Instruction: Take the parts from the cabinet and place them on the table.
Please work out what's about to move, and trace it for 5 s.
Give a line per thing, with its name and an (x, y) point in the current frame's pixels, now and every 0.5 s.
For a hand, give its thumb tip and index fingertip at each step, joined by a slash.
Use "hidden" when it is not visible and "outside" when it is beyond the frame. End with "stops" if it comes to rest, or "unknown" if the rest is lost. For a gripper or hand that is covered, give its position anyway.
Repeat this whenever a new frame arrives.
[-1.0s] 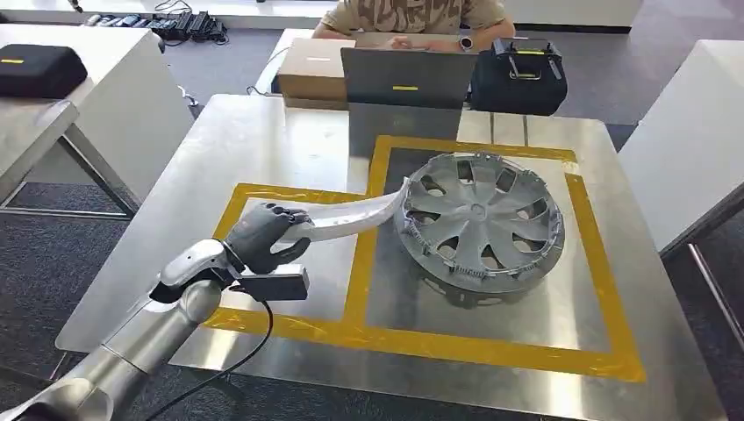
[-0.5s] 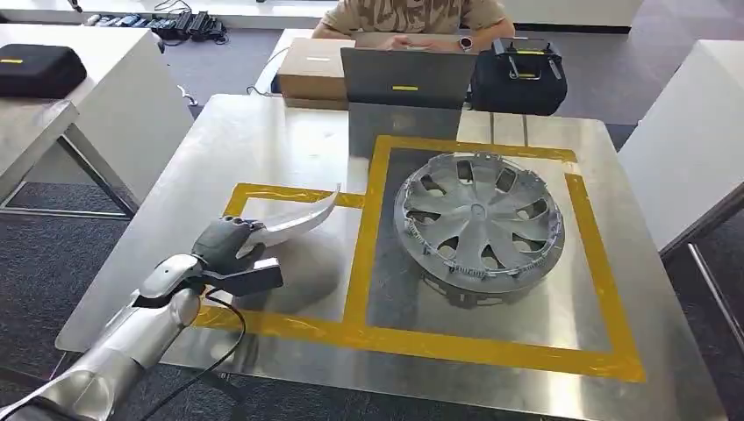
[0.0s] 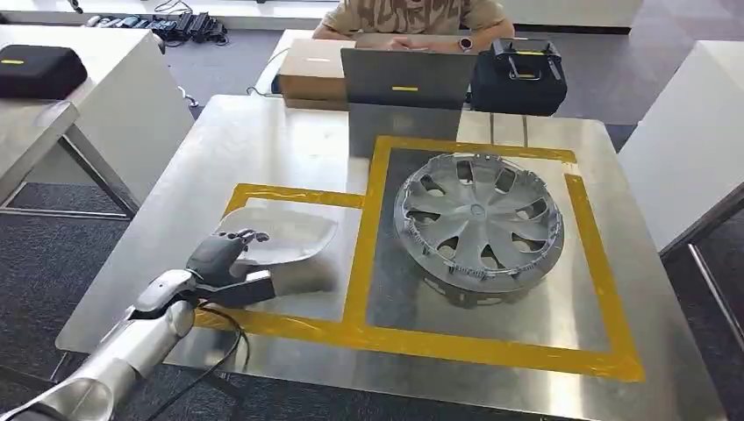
white curved plastic part: (274, 235) (270, 234) (270, 233) (272, 230) (255, 220) (273, 195) (266, 175) (281, 149) (298, 128) (309, 112) (301, 97)
left robot hand: (260, 268)/(267, 237) (273, 278)/(263, 213) (137, 267)/(196, 174) (86, 266)/(173, 162) (109, 265)/(190, 169) (117, 268)/(194, 177) (110, 284)/(181, 201) (123, 297)/(179, 236) (135, 329)/(179, 285) (142, 374)/(180, 344) outside

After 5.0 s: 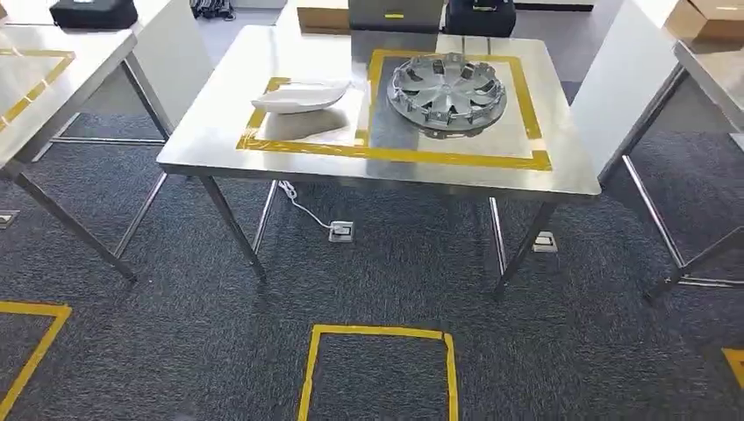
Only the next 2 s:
white curved plastic part: (301, 97) (324, 80) (324, 67) (328, 59) (332, 60)

